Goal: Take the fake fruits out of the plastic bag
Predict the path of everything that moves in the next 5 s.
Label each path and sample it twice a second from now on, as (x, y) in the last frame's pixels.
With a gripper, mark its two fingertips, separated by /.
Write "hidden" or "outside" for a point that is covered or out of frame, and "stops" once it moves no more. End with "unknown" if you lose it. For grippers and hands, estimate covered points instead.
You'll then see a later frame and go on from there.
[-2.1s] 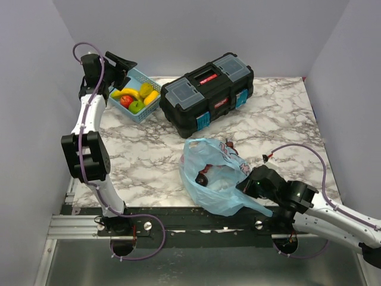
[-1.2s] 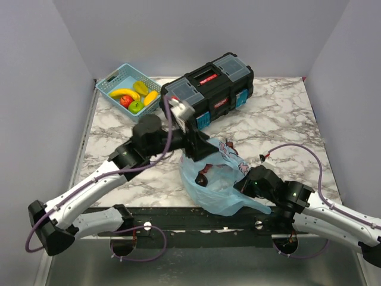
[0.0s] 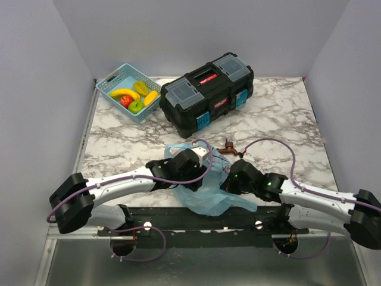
dark purple mangosteen: hidden hidden (190, 184) (193, 187) (194, 188) (192, 189) (191, 189) (195, 185) (202, 171) (207, 150) (214, 174)
bunch of red grapes: hidden hidden (188, 174) (194, 175) (195, 176) (195, 176) hidden hidden hidden (197, 168) hidden
robot's left gripper: (193, 178)/(202, 184) (195, 175)/(205, 182) (217, 163)/(226, 171) (192, 186)/(200, 194) (183, 194)/(192, 200) (187, 186)/(198, 194) (189, 181)/(202, 189) (191, 185)/(200, 191) (197, 163)/(207, 170) (203, 146)/(210, 151) (215, 189)/(214, 195)
robot's right gripper: (221, 187)/(221, 187) (217, 183)/(217, 183) (221, 163)/(221, 163) (209, 191)/(209, 191) (204, 194)/(217, 194) (210, 195)/(212, 195) (210, 194)/(211, 194) (212, 195)/(212, 195) (213, 192)/(213, 192) (215, 191)/(215, 191) (219, 190)/(219, 190)

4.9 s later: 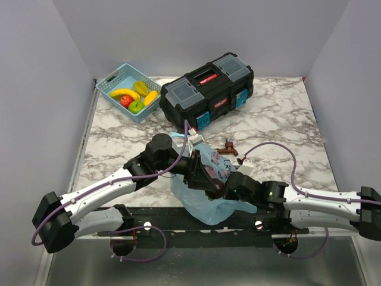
light blue plastic bag: (204, 184) (204, 184) (203, 183) (204, 183) (205, 184) (204, 184) (202, 185) (202, 186) (202, 187) (201, 187) (195, 186)
dark purple mangosteen: (215, 189) (208, 132) (182, 100) (161, 94) (141, 87) (143, 96) hidden (138, 96) stops
robot's left gripper: (215, 183)/(216, 188) (213, 142)/(210, 156) (130, 102)/(143, 97) (130, 119)/(138, 110) (132, 87)/(140, 76) (135, 100)/(145, 87) (180, 88)/(192, 83) (210, 163)/(215, 174) (202, 171)/(209, 178) (197, 177)/(201, 179) (186, 170)/(196, 173)
robot's right gripper: (219, 190)/(219, 190) (219, 190)/(219, 190) (222, 190)/(222, 190) (223, 191)/(223, 191) (223, 191)/(223, 191) (222, 192)/(222, 192) (220, 192)/(220, 192) (218, 191)/(218, 191) (215, 189)/(215, 189) (211, 190)/(211, 190) (204, 194)/(204, 194)

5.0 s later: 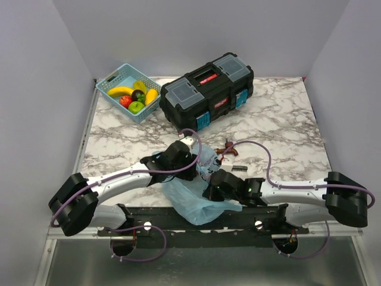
light blue plastic bag: (195, 186) (192, 185) (198, 181) (200, 179) (200, 177) (201, 176) (202, 175) (198, 176) stops
bunch of red grapes: hidden hidden (190, 166) (191, 167) (194, 168) (196, 167) (197, 166) hidden hidden (205, 167) (206, 169)
robot's left gripper: (186, 170)/(196, 174) (186, 167)/(197, 172) (188, 175)/(196, 185) (199, 184)/(201, 199) (200, 182)/(208, 190) (183, 186)/(194, 188) (195, 177)/(204, 183) (202, 170)/(209, 174) (196, 159)/(204, 163) (195, 159)/(205, 162) (202, 166)/(202, 166)
robot's right gripper: (204, 194)/(204, 194) (198, 195)/(204, 195) (189, 185)/(206, 184) (199, 171)/(220, 169) (202, 162)/(220, 159) (209, 145)/(225, 144) (207, 162)/(228, 160) (215, 164)/(215, 164) (215, 164)/(215, 164) (217, 167)/(217, 167) (218, 169)/(218, 169)

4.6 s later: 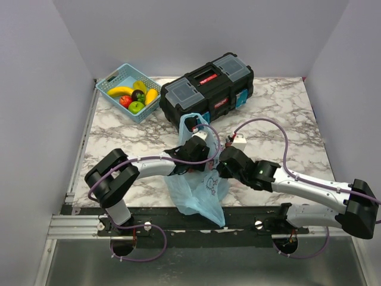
light blue plastic bag: (197, 172) (198, 174) (200, 177) stops
bunch of red grapes: (205, 167) (207, 169) (209, 172) (201, 152) (177, 110) (142, 90) (132, 82) (128, 92) hidden (127, 92) (127, 92)
robot's left gripper: (195, 161)/(204, 164) (205, 167)/(206, 167) (208, 173)/(209, 173) (209, 165)/(209, 166) (173, 108)/(174, 108) (141, 88)/(142, 87) (124, 74)/(129, 68) (133, 83)/(140, 75) (174, 101)/(183, 102) (202, 157)/(206, 168) (195, 170)/(202, 175)
robot's right gripper: (218, 167)/(218, 167) (218, 169)/(218, 169) (223, 170)/(223, 170) (226, 172)/(226, 172) (227, 174)/(227, 174) (227, 173)/(227, 173) (225, 171)/(225, 171) (224, 171)/(224, 171) (220, 168)/(220, 168) stops

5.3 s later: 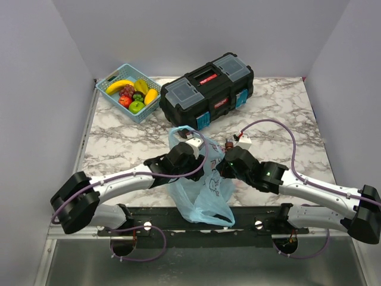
light blue plastic bag: (201, 177) (198, 173) (193, 169) (192, 160) (191, 158) (191, 159) (192, 165) (193, 169) stops
red pomegranate: hidden hidden hidden hidden hidden (197, 148) (197, 159) (183, 153) (143, 102) (133, 88) (128, 72)
robot's left gripper: (196, 168)/(204, 173) (188, 161)/(199, 165) (180, 153)/(194, 154) (181, 142)/(197, 142) (185, 135)/(198, 136) (191, 140)/(204, 141) (196, 162)/(204, 168) (182, 144)/(189, 160) (131, 99)/(148, 100) (122, 87)/(134, 80) (119, 71)/(128, 64)
robot's right gripper: (217, 166)/(217, 166) (218, 165)/(218, 165) (217, 166)/(217, 166) (217, 167)/(217, 167) (216, 168)/(216, 168) (216, 168)/(216, 168) (218, 167)/(218, 167) (217, 165)/(218, 165) (209, 156)/(227, 158) (225, 149)/(244, 152) (228, 148)/(249, 151)

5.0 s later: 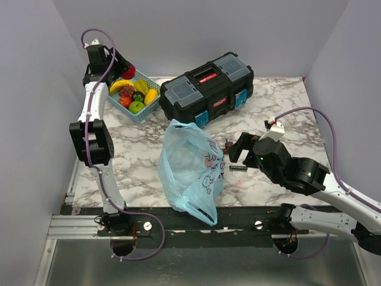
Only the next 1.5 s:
red pomegranate: (128, 71) (135, 77) (142, 83) (147, 87)
robot's left gripper: (119, 72)/(128, 64) (112, 74)/(127, 65) (117, 80)/(133, 70) (118, 77)/(141, 82)
robot's right gripper: (228, 148)/(249, 151) (224, 146)/(246, 148) (227, 143)/(249, 145) (247, 112)/(270, 115)

